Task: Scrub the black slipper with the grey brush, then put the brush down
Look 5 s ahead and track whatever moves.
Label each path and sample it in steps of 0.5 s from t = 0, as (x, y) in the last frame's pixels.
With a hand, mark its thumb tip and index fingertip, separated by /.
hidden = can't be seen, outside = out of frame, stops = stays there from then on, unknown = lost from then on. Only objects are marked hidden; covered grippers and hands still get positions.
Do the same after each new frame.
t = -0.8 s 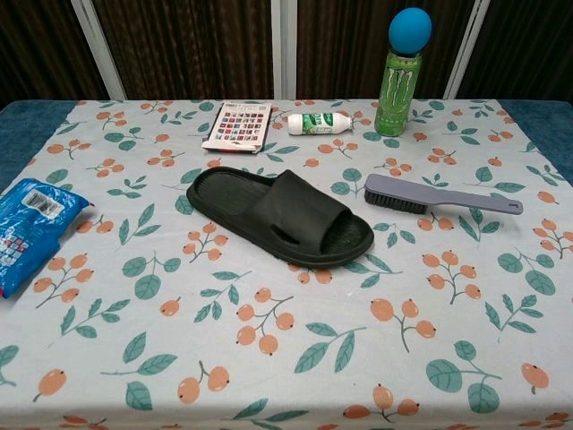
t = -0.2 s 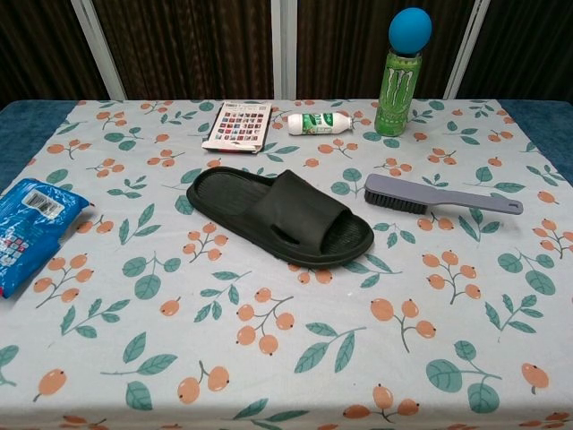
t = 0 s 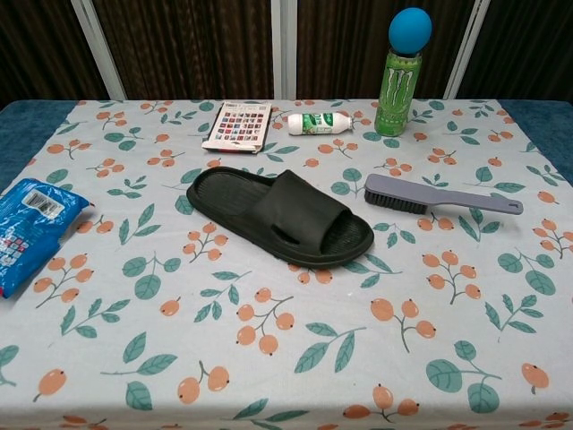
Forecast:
grey brush: (435, 196) (435, 196) (435, 196) (435, 198) (432, 192) (424, 168) (440, 95) (439, 70) (421, 91) (396, 128) (356, 159)
left robot hand: outside outside outside outside outside outside outside (134, 187)/(200, 114) (170, 208)/(232, 146) (191, 216)/(247, 172) (196, 216)/(249, 179)
right robot hand: outside (496, 230)/(472, 191) (473, 238)/(452, 196) (461, 242)/(448, 209) (446, 228)/(440, 199) (434, 195)/(431, 178) (456, 125)/(449, 115) (459, 104)/(449, 92) (443, 121)/(434, 110) (420, 152)/(413, 142) (382, 177)/(374, 165)

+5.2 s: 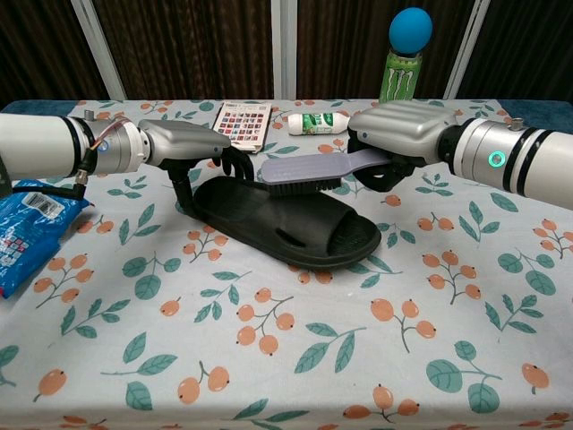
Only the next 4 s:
grey brush: (337, 168) (343, 176) (350, 157) (359, 196) (355, 170) (399, 181) (443, 167) (439, 195) (435, 202)
left robot hand: (197, 217)/(251, 180) (195, 218)/(249, 181) (197, 219)/(249, 182) (195, 219)/(247, 181) (195, 216)/(250, 177) (191, 209)/(253, 163) (156, 155)/(208, 79) (100, 135)/(144, 43) outside
right robot hand: (363, 183)/(355, 171) (366, 193)/(358, 182) (372, 178)/(365, 167) (381, 214)/(373, 202) (378, 189)/(369, 178) (422, 199)/(412, 188) (464, 189)/(456, 178) (463, 215)/(433, 183) outside

